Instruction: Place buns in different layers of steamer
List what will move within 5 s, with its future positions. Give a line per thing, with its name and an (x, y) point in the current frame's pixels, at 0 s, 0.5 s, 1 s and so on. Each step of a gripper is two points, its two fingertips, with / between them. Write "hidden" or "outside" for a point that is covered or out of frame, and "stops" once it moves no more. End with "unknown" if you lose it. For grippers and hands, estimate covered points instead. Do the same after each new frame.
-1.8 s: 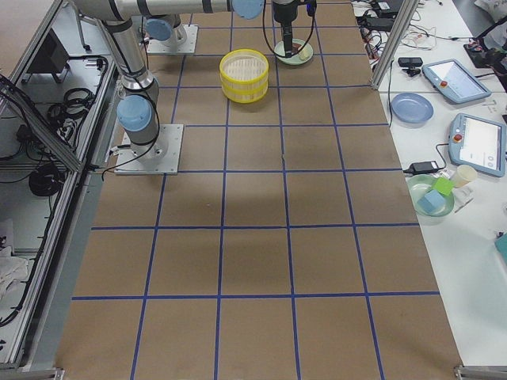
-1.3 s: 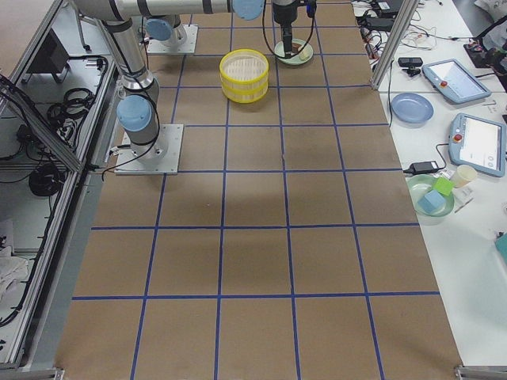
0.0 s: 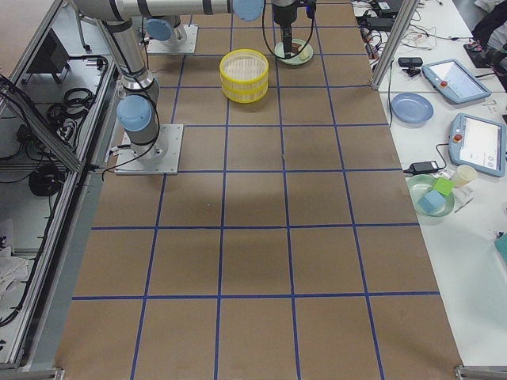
yellow steamer upper layer: (244, 70) (244, 70) (244, 70) (244, 70) (244, 70) (247, 71) (249, 71) (252, 71) (267, 67) (273, 68) (273, 71)
yellow steamer base layer: (245, 82) (245, 82) (245, 82) (245, 82) (245, 82) (247, 82) (250, 82) (252, 82) (257, 86) stops
robot's left gripper: outside outside (300, 2)/(301, 14) (311, 18)/(309, 29) (315, 31)/(309, 42) (310, 43)/(304, 53) (306, 47)/(301, 56) (307, 48)/(306, 51) (312, 36)/(311, 38) (306, 35)/(306, 36) (292, 48)/(293, 48)
robot's right gripper: (287, 43)/(288, 59) (285, 41)/(287, 57) (284, 42)/(285, 57) (282, 45)/(283, 61) (264, 58)/(264, 72) (251, 69)/(251, 82) (250, 77)/(250, 87) (251, 84)/(251, 86) (265, 83)/(265, 84) (277, 79)/(277, 81) (274, 85)/(274, 87)

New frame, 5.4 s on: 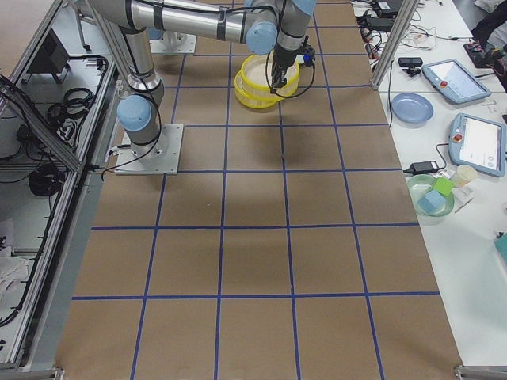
yellow steamer upper layer: (270, 76) (270, 77) (270, 78) (268, 79) (266, 80) (262, 78) (258, 76) stops
robot's left gripper: (278, 60)/(279, 61) (265, 63)/(265, 64) (257, 56)/(263, 66) (256, 53)/(263, 64) (262, 47)/(269, 57) (283, 26)/(286, 35) (294, 19)/(292, 30) (299, 26)/(295, 37) (297, 32)/(293, 43) (301, 39)/(298, 50) (301, 46)/(298, 53)
robot's right gripper: (272, 91)/(273, 93) (272, 93)/(273, 95) (273, 94)/(273, 96) (272, 94)/(272, 95) (268, 95)/(269, 97) (264, 87)/(264, 89) (259, 83)/(260, 84) (257, 88)/(257, 89) (259, 91)/(259, 92) (258, 93)/(258, 94) (257, 92)/(258, 96)

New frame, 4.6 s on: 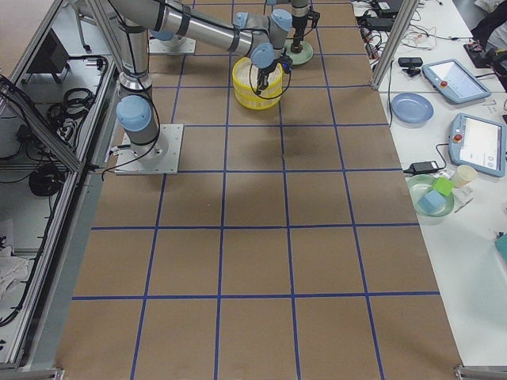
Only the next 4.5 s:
brown bun: (295, 48) (296, 47) (297, 44) (295, 42) (288, 45) (281, 49) (274, 58) (267, 76) (265, 81) (265, 81)
robot's left gripper: (302, 41)/(298, 51) (301, 47)/(298, 53) (301, 45)/(300, 47) (300, 38)/(300, 40) (296, 33)/(296, 34) (288, 44)/(289, 45) (271, 60)/(272, 61) (262, 60)/(268, 66) (273, 45)/(279, 52) (283, 10)/(285, 19)
robot's right gripper: (258, 93)/(258, 94) (258, 92)/(258, 96) (258, 93)/(259, 94) (258, 91)/(258, 95) (270, 69)/(270, 81) (286, 35)/(286, 51) (290, 36)/(289, 54) (284, 40)/(284, 57) (280, 37)/(280, 53) (276, 36)/(275, 52)

